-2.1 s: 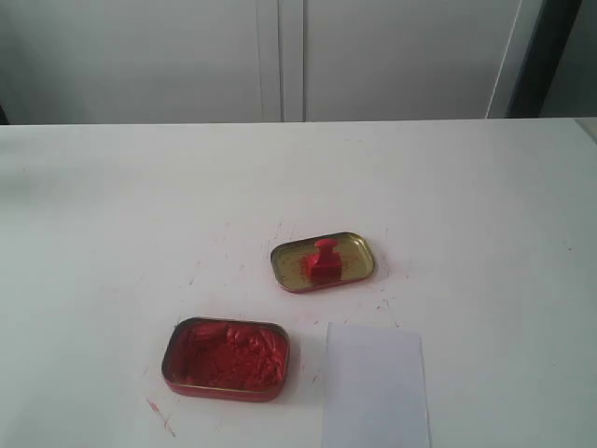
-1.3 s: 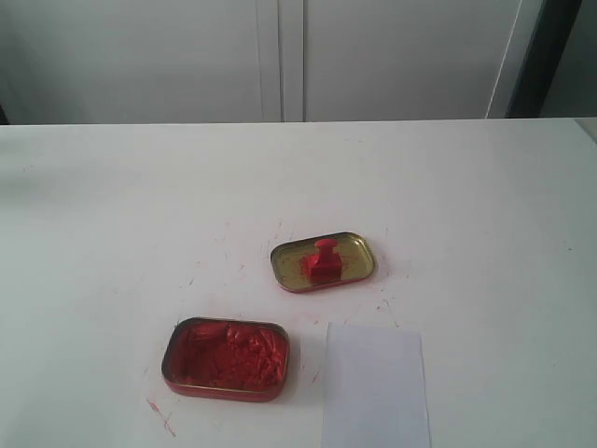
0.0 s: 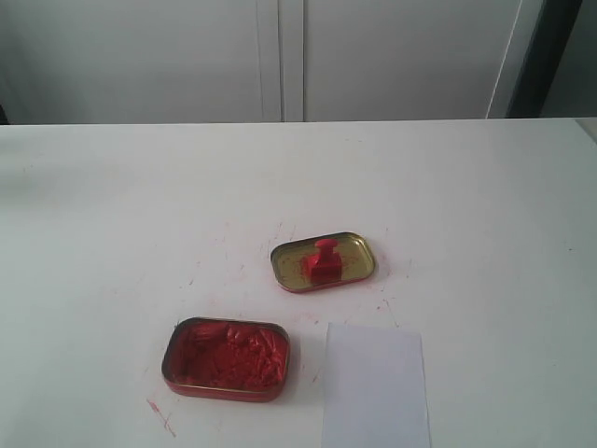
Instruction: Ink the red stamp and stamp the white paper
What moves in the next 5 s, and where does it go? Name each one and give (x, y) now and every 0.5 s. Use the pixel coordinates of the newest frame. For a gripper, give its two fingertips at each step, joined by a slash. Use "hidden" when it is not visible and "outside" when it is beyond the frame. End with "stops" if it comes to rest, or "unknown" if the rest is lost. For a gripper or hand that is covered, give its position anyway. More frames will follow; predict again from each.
robot's right gripper: outside outside outside (566, 151)/(566, 151) (512, 147)/(513, 147) (412, 168)/(412, 168) (359, 192)/(359, 192) (332, 214)/(332, 214) (328, 254)/(320, 233) (327, 269)/(320, 249) (325, 266)/(322, 257)

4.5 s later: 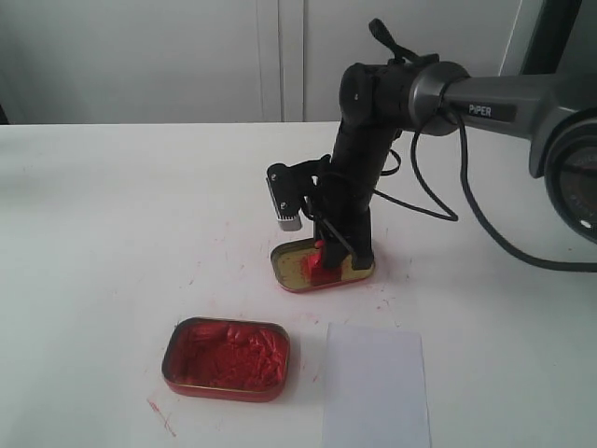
red stamp: (324, 262) (323, 259) (323, 255) (295, 247) (260, 238) (222, 309) (211, 344) (215, 353) (215, 353) (215, 353) (212, 339)
red ink paste tin: (226, 359) (226, 359) (226, 359) (226, 359) (226, 359) (226, 359) (226, 359) (226, 359) (226, 359) (226, 359) (221, 347)
robot's right gripper: (327, 269)/(320, 249) (325, 266)/(322, 257) (322, 257)/(321, 250) (294, 219)/(297, 213) (250, 244)/(254, 236) (196, 300)/(201, 290) (216, 344)/(221, 334) (220, 361)/(225, 352) (221, 367)/(226, 357) (219, 362)/(223, 352) (207, 334)/(212, 324)

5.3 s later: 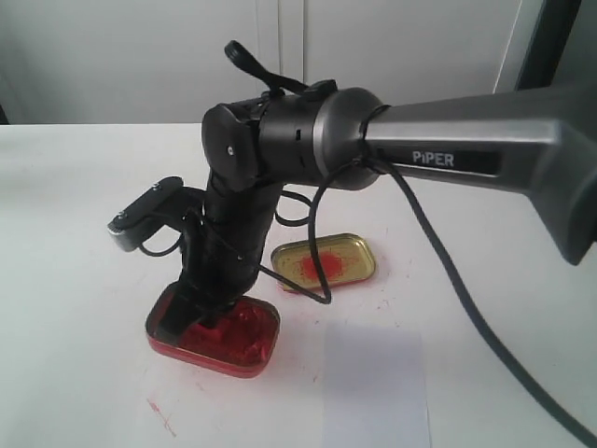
red stamp: (207, 321) (212, 336) (212, 341) (222, 343) (248, 343) (281, 346) (340, 361) (376, 370) (378, 372) stops
red ink paste tin: (213, 329) (218, 347) (216, 354) (215, 359) stops
robot's right gripper: (204, 323)/(211, 315) (208, 338)/(216, 330) (209, 336)/(217, 330) (204, 347)/(212, 341) (196, 325)/(204, 319) (273, 343)/(281, 335) (340, 353)/(347, 344) (362, 373)/(369, 364) (367, 370)/(375, 362) (370, 390)/(378, 382) (373, 394)/(380, 386)

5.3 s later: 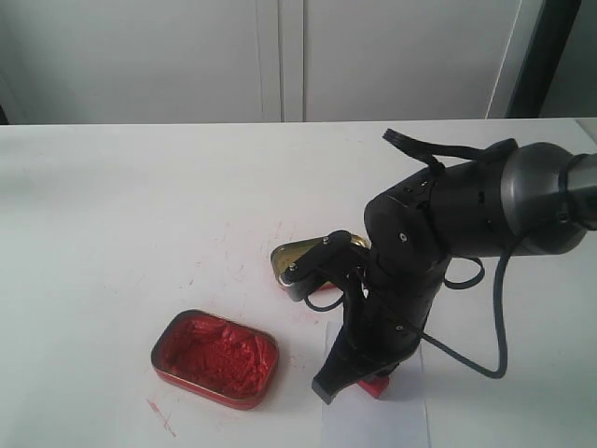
red stamp: (374, 377) (373, 377) (368, 370) (354, 350) (339, 326) (307, 281) (275, 245) (248, 232) (229, 261) (235, 276) (241, 286)
robot's right gripper: (373, 394)/(380, 386) (370, 386)/(377, 378) (362, 370)/(370, 363) (343, 341)/(352, 335) (331, 325)/(340, 321) (297, 282)/(306, 281) (265, 241)/(274, 244) (230, 234)/(239, 239) (221, 260)/(229, 265) (227, 280)/(235, 284) (223, 276)/(241, 287)

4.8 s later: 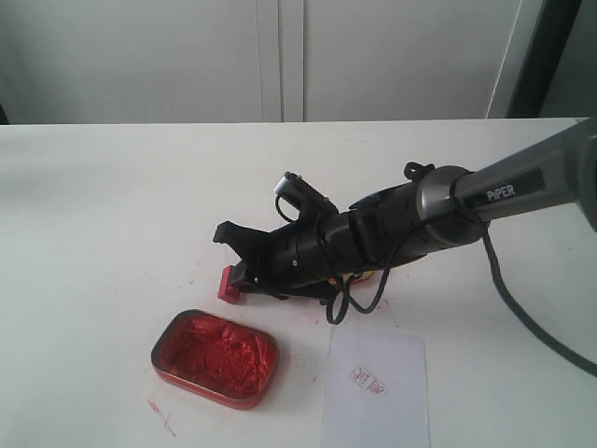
red stamp: (239, 283) (245, 291) stops
robot's right gripper: (227, 278)/(237, 284) (221, 273)/(246, 289) (220, 271)/(247, 285) (226, 293)/(255, 300) (233, 323)/(263, 325) (236, 308)/(262, 310) (248, 311)/(248, 311) (264, 307)/(265, 307) (273, 313)/(273, 313) (341, 255)/(341, 255) (421, 260)/(421, 260)

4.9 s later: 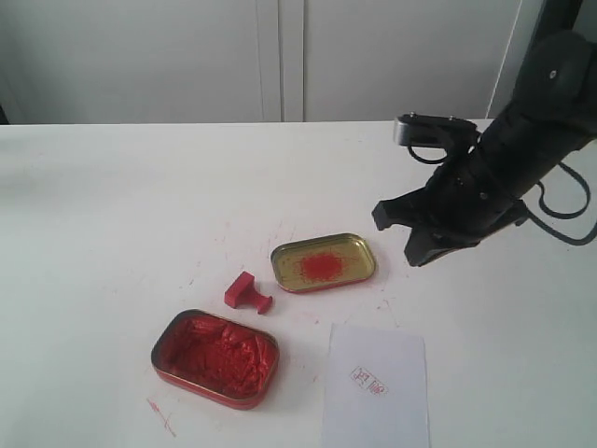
robot's right gripper: (410, 260)/(410, 260) (461, 262)/(461, 262) (488, 258)/(488, 258) (520, 254)/(520, 254) (550, 278)/(550, 278) (595, 279)/(595, 279) outside outside outside stops

